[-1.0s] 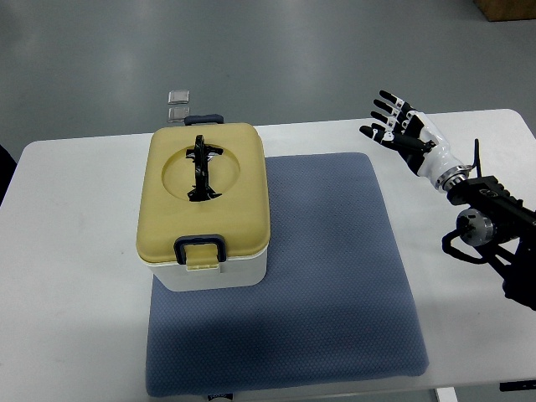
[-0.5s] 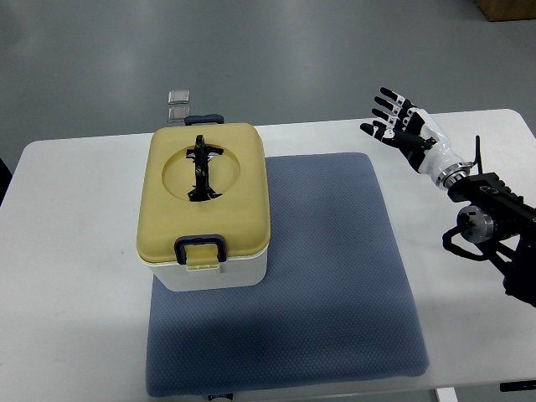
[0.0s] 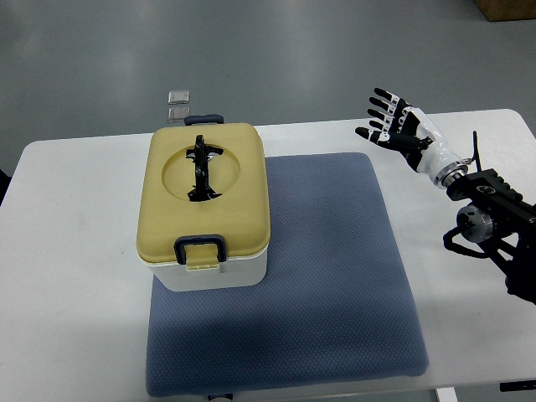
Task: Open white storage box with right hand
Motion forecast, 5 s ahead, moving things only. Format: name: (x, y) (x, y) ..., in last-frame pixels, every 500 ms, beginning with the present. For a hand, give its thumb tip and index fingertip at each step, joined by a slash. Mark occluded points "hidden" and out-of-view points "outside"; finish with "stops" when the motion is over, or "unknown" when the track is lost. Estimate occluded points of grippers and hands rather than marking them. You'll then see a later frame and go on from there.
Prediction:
yellow lid with black handle: (204, 191) (204, 191) (204, 191) (204, 191) (204, 191) (204, 191) (204, 191) (204, 191) (203, 189) (201, 173) (242, 134)
white and black robot hand: (357, 131)/(375, 90) (346, 125)/(358, 75) (308, 132)/(290, 84) (271, 139)/(222, 94) (235, 152)/(159, 114) (233, 178)/(158, 161) (228, 178)/(176, 175) (220, 174)/(187, 176) (213, 163)/(190, 168) (210, 138)/(187, 141) (262, 96)/(240, 93)

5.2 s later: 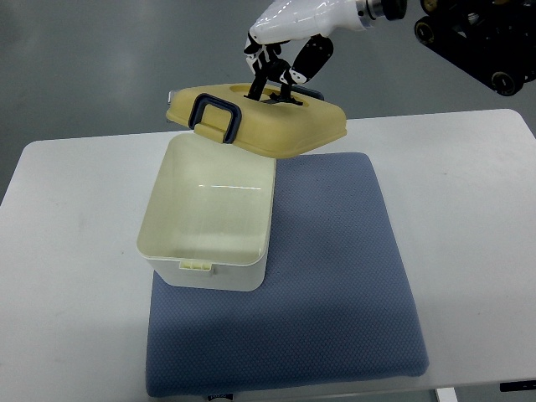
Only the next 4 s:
yellow lid with black handle: (259, 118) (344, 141) (369, 160) (358, 164) (350, 177) (343, 200) (341, 204) (340, 207) (339, 210)
white and black robot hand: (283, 80)/(261, 74) (367, 106)/(348, 101) (388, 126)/(368, 122) (369, 131)/(349, 127) (357, 147)/(339, 146) (353, 174)/(337, 177) (363, 150)/(358, 137) (373, 125)/(379, 96) (384, 101)/(400, 56)

